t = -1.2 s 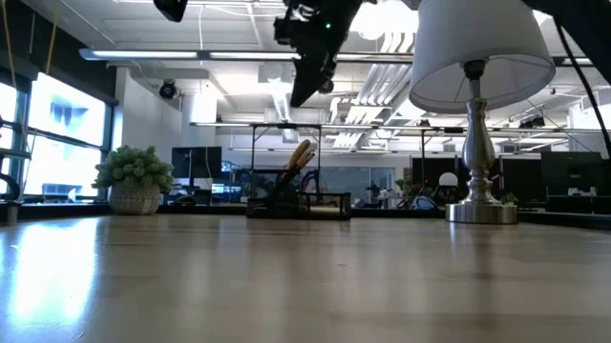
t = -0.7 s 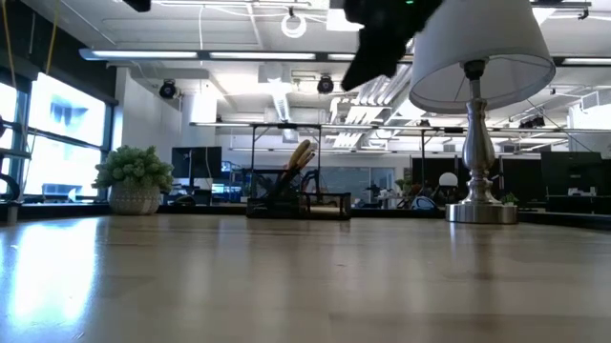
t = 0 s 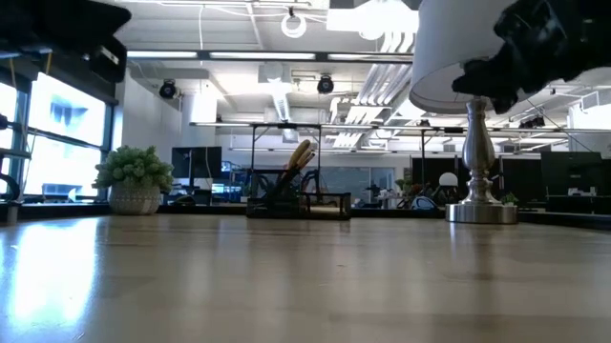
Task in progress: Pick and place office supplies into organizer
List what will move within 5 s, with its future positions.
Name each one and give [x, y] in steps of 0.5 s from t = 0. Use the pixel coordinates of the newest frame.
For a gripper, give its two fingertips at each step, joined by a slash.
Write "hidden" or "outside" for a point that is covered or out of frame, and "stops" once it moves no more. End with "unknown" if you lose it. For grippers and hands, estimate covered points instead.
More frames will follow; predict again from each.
robot's left gripper: [127, 6]/[127, 6] [141, 56]/[141, 56] stops
robot's right gripper: [452, 82]/[451, 84] [491, 81]/[489, 82] [493, 74]/[491, 76] stops

